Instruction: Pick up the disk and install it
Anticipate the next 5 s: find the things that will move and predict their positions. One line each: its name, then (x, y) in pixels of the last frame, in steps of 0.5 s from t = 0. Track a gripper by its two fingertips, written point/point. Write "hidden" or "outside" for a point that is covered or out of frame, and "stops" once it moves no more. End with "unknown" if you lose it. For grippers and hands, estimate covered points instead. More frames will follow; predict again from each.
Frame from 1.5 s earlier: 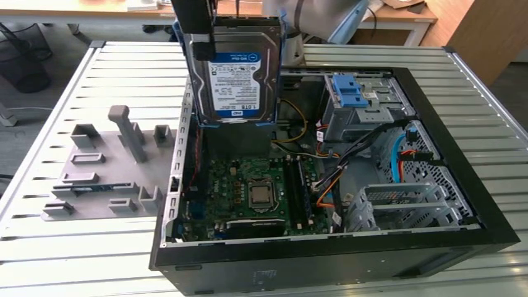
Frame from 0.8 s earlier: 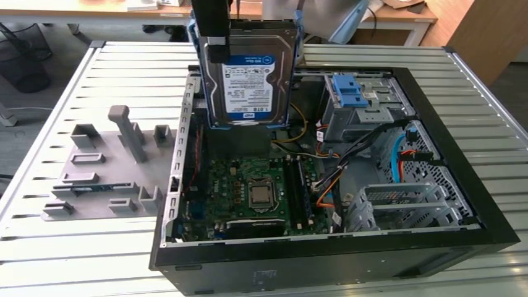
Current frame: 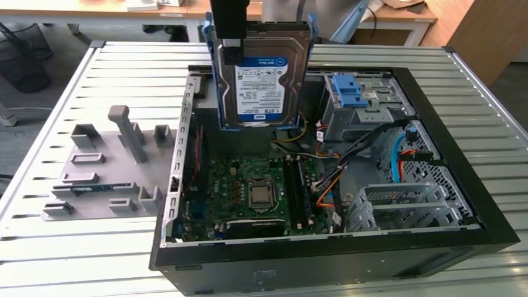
hard drive in blue caddy: (259, 78) (263, 79) (267, 79) (271, 80) (276, 80) (276, 80) (276, 80) (277, 84) (278, 89) (283, 94) (290, 97)
gripper: (235, 49)/(235, 62) (246, 50)/(247, 63) (251, 50)/(252, 64) (252, 50)/(252, 64) (252, 50)/(253, 64) (252, 50)/(253, 64) (252, 50)/(253, 64) (252, 52)/(253, 66) (253, 59)/(254, 74) (256, 64)/(257, 79) (263, 66)/(265, 81)

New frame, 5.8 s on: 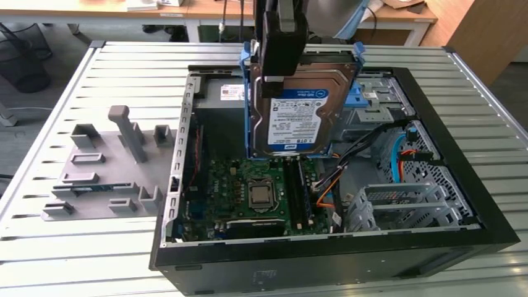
hard drive in blue caddy: (297, 109) (305, 112) (312, 114) (318, 114) (320, 115) (321, 116) (323, 118) (328, 118) (336, 118) (340, 120) (342, 123)
gripper: (268, 77)/(270, 93) (275, 82)/(277, 98) (287, 83)/(290, 100) (293, 83)/(296, 100) (293, 83)/(297, 100) (293, 85)/(297, 102) (294, 86)/(298, 104) (300, 86)/(304, 104) (309, 87)/(314, 104) (314, 87)/(319, 104) (316, 92)/(321, 110)

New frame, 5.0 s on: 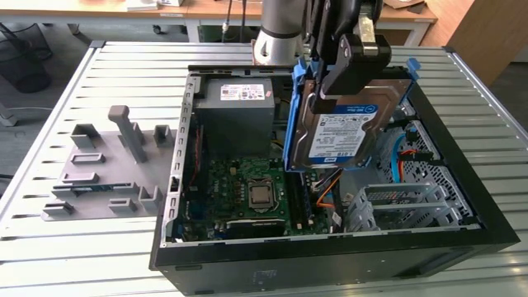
hard drive in blue caddy: (342, 123) (349, 129) (356, 135) (368, 136) (375, 138) (380, 141) (385, 145) (389, 147) (394, 149) (398, 150) (402, 152)
gripper: (316, 92)/(321, 110) (319, 99)/(324, 118) (327, 103)/(333, 121) (340, 104)/(346, 123) (351, 106)/(358, 125) (355, 110)/(363, 129) (358, 115)/(366, 134) (364, 117)/(372, 136) (375, 119)/(383, 138) (377, 119)/(385, 138) (379, 121)/(387, 141)

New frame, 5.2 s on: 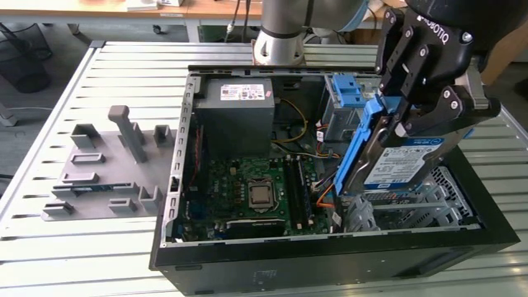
hard drive in blue caddy: (403, 153) (415, 153) (426, 153) (436, 153) (437, 155) (438, 156) (437, 160) (435, 163) (433, 166) (431, 169) (429, 171)
gripper: (380, 122)/(389, 142) (391, 123)/(400, 142) (404, 123)/(415, 142) (414, 124)/(424, 143) (418, 125)/(429, 144) (418, 127)/(429, 146) (418, 131)/(428, 150) (417, 134)/(427, 153) (416, 137)/(425, 156) (414, 140)/(423, 159) (412, 142)/(421, 161)

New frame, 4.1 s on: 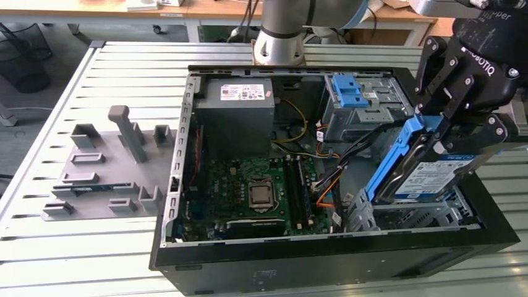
hard drive in blue caddy: (432, 167) (430, 169) (429, 172) (427, 174) (425, 177) (423, 179) (422, 181) (421, 184) (419, 185) stops
gripper: (415, 137)/(425, 156) (413, 140)/(423, 159) (412, 143)/(421, 162) (411, 145)/(419, 163) (409, 147)/(417, 166) (407, 150)/(415, 169) (405, 152)/(414, 171) (404, 155)/(412, 173) (402, 157)/(410, 175) stops

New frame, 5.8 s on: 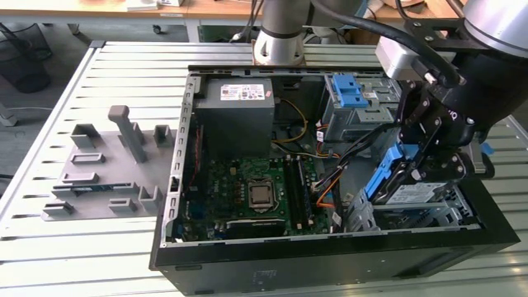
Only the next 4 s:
hard drive in blue caddy: (415, 190) (413, 192) (411, 194) (410, 196) (408, 197) (407, 199) (405, 201) (393, 220) (393, 220)
gripper: (399, 162)/(406, 180) (397, 165)/(404, 183) (395, 167)/(402, 185) (394, 169)/(401, 187) (392, 171)/(399, 189) (390, 174)/(397, 191) stops

